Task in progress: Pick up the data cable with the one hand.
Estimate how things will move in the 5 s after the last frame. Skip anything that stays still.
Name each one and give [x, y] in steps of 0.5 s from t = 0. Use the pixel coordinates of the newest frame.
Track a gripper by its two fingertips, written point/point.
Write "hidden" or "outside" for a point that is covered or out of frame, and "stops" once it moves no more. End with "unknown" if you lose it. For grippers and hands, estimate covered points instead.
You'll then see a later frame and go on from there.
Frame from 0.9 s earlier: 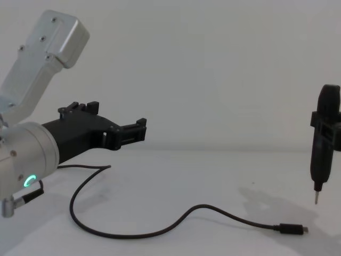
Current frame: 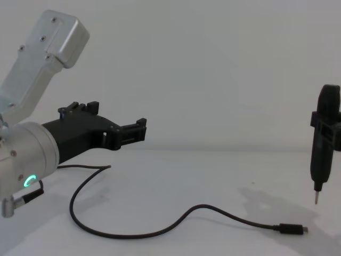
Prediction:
left gripper: [142, 130]/[94, 111] [142, 130]/[94, 111] [142, 130]/[94, 111] [150, 133]/[103, 114] [168, 150]/[126, 127] [184, 176]/[150, 151] [200, 202]/[174, 174] [209, 212]/[187, 184] [216, 221]/[197, 194] [214, 222]/[199, 199] [212, 224]/[200, 205]

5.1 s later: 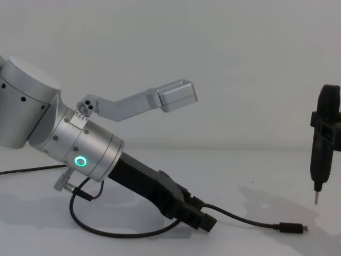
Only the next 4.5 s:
black data cable: [150, 213] [151, 212] [150, 207] [149, 191] [148, 174] [148, 167] [148, 164] stops
black voltage tester pen: [324, 138] [324, 138] [325, 130] [326, 106] [325, 91] [327, 87] [329, 84] [326, 85] [323, 85] [319, 85]
left gripper: [212, 225]/[200, 206] [206, 218]/[201, 210] [204, 210]/[201, 206] [204, 187]/[201, 184] [203, 164]/[200, 161] [201, 153]/[199, 150] [201, 151]/[198, 147] stops
right gripper: [323, 127]/[314, 119] [323, 127]/[314, 119] [324, 118]/[315, 111] [327, 92]/[318, 86] [326, 75]/[317, 70] [329, 71]/[319, 66] [331, 67]/[322, 63] [328, 68]/[319, 63] [324, 68]/[315, 63] [320, 68]/[312, 64]

